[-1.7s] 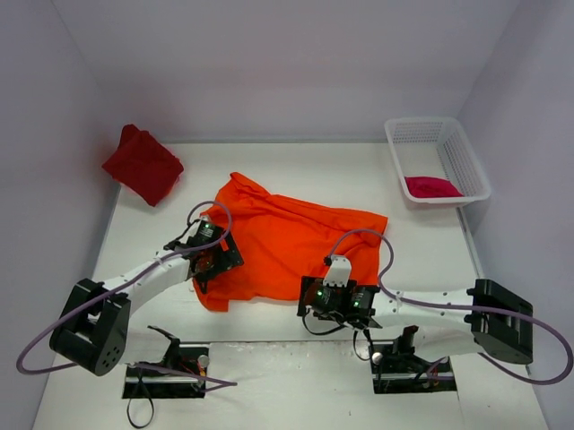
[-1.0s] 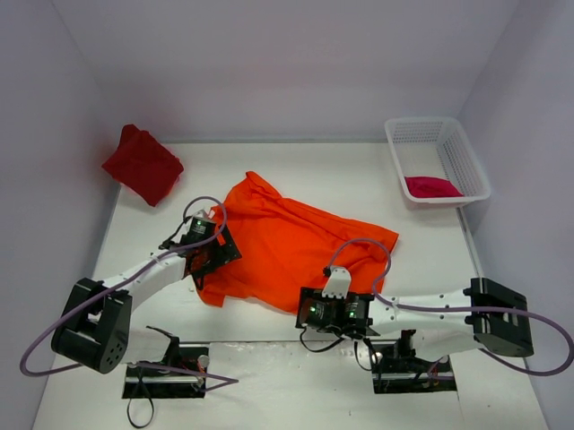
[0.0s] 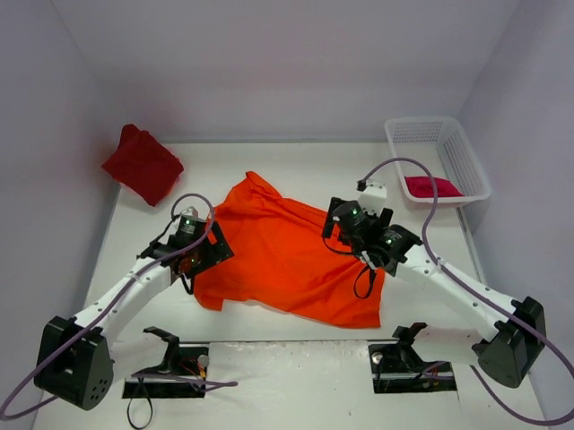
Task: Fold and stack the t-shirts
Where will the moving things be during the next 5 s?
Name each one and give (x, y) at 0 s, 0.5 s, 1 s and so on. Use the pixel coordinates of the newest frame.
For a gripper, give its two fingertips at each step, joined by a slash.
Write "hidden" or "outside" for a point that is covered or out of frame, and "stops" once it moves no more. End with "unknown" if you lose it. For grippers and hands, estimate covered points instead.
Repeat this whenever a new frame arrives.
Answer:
robot's left gripper: (204, 267)/(231, 253) (222, 225)/(248, 213) (242, 208)/(267, 197) (255, 199)/(278, 188) (256, 202)/(279, 192) (260, 199)/(277, 192) (263, 192)/(274, 187) (267, 194)/(269, 193) (267, 186)/(269, 185) (267, 184)/(269, 183) (271, 168)/(273, 167)
robot's right gripper: (330, 225)/(365, 232) (334, 231)/(368, 238) (341, 234)/(373, 243) (342, 238)/(374, 247) (342, 240)/(374, 249) (341, 243)/(374, 252) (341, 243)/(373, 252) stops

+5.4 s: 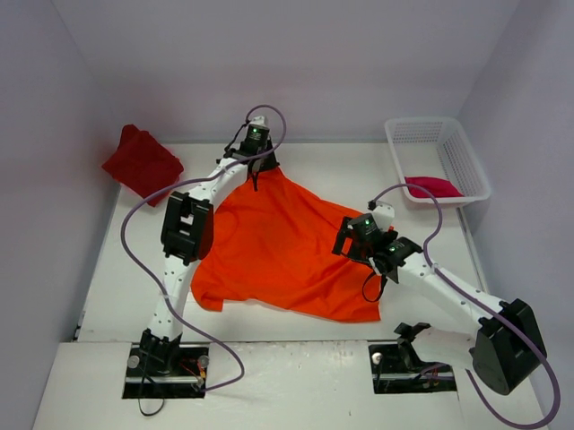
orange t-shirt: (286, 247) (286, 248) (286, 248) (286, 248) (285, 249) (280, 253) (268, 260) stops
robot's left gripper: (274, 165)/(276, 165) (263, 172)/(285, 167) (274, 189)/(295, 185) (270, 198)/(292, 192) (267, 206)/(289, 200) (258, 212)/(281, 207) (241, 219)/(264, 212) stops
robot's right gripper: (338, 246)/(369, 255) (338, 246)/(369, 256) (332, 223)/(363, 229) (346, 215)/(376, 220) (348, 215)/(378, 219) (349, 215)/(379, 218) (346, 216)/(376, 219) (325, 228)/(354, 226) (327, 229)/(357, 227) (330, 237)/(359, 234) (330, 236)/(359, 233)

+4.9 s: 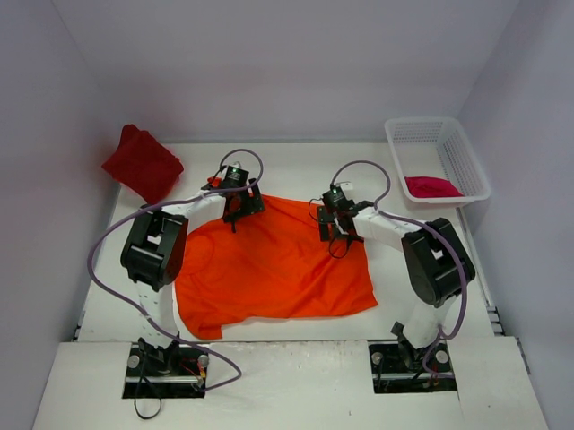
robot's left gripper: (238, 218)/(261, 210) (238, 218)/(261, 211) (238, 218)/(261, 210) (238, 218)/(261, 210) (238, 218)/(261, 210) (238, 218)/(261, 210) (238, 218)/(261, 210) (238, 217)/(261, 209) (238, 217)/(261, 209) (238, 217)/(260, 209) (232, 203)/(255, 194)
robot's right gripper: (330, 237)/(359, 234) (331, 230)/(360, 227) (335, 225)/(364, 223) (333, 217)/(361, 215) (336, 207)/(364, 206) (343, 203)/(371, 202) (347, 189)/(375, 188) (348, 194)/(376, 193) (352, 189)/(381, 188) (351, 208)/(380, 206) (349, 211)/(377, 209)

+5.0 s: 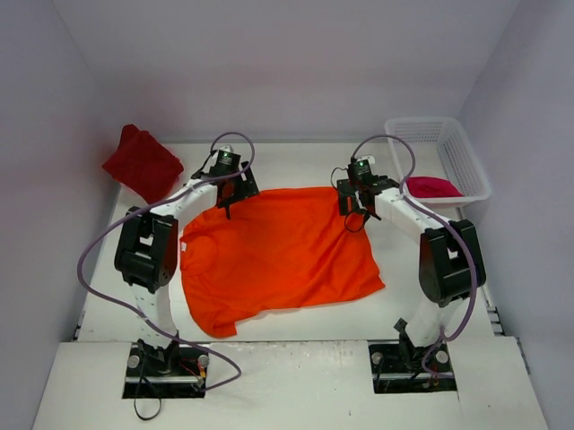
robot's left gripper: (232, 202)/(255, 194) (212, 189)/(234, 180) (212, 191)/(234, 182) (209, 192)/(231, 182) (207, 191)/(229, 182) (208, 190)/(229, 180) (209, 186)/(230, 175) (212, 188)/(233, 178) stops
robot's right gripper: (349, 211)/(377, 209) (347, 211)/(375, 209) (347, 211)/(375, 208) (346, 215)/(374, 212) (346, 217)/(373, 213) (345, 216)/(372, 213) (343, 219)/(369, 215) (343, 218)/(369, 215) (343, 219)/(369, 215) (340, 209)/(366, 205) (340, 206)/(362, 202)

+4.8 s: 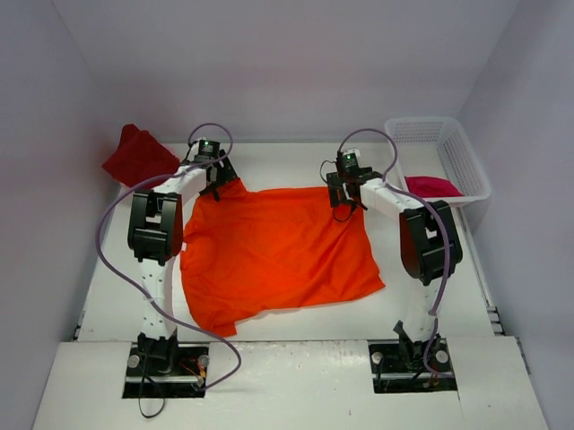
orange t-shirt: (274, 249) (274, 249) (274, 245) (274, 241) (274, 237) (274, 238) (274, 239) (274, 239) (275, 239) (276, 238) (278, 234)
robot's left gripper: (211, 191)/(232, 181) (211, 193)/(230, 184) (219, 193)/(221, 192) (216, 185)/(218, 184) (212, 161)/(215, 160) (213, 162)/(215, 160) (214, 170)/(217, 169) stops
robot's right gripper: (339, 203)/(364, 199) (343, 206)/(359, 204) (350, 205)/(352, 205) (349, 198)/(351, 197) (349, 186)/(350, 186) (338, 195)/(368, 189) (339, 175)/(366, 172) (331, 179)/(354, 175) (332, 190)/(352, 187) (341, 188)/(342, 188) (342, 180)/(343, 180)

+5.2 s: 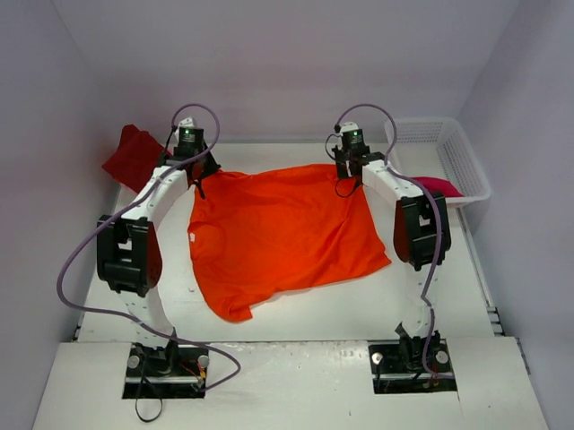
orange t-shirt: (279, 231) (283, 223) (283, 227) (285, 233) (286, 237) (286, 243) (286, 244) (286, 247) (286, 248) (286, 250) (284, 253)
robot's left gripper: (213, 170)/(215, 168) (209, 158)/(211, 156) (212, 159)/(214, 157) (224, 171)/(226, 170) (219, 174)/(221, 173) (225, 195)/(228, 193) (224, 198)/(227, 197) (220, 210)/(223, 208) (220, 221)/(223, 219) (217, 225)/(219, 223) (216, 231)/(218, 230)
robot's right gripper: (343, 172)/(344, 172) (346, 157)/(348, 156) (348, 178)/(349, 178) (352, 185)/(353, 185) (358, 197)/(360, 197) (355, 213)/(357, 213) (356, 216)/(357, 216) (354, 219)/(355, 219) (353, 224)/(354, 224) (352, 228)/(354, 228) (351, 232)/(353, 232)

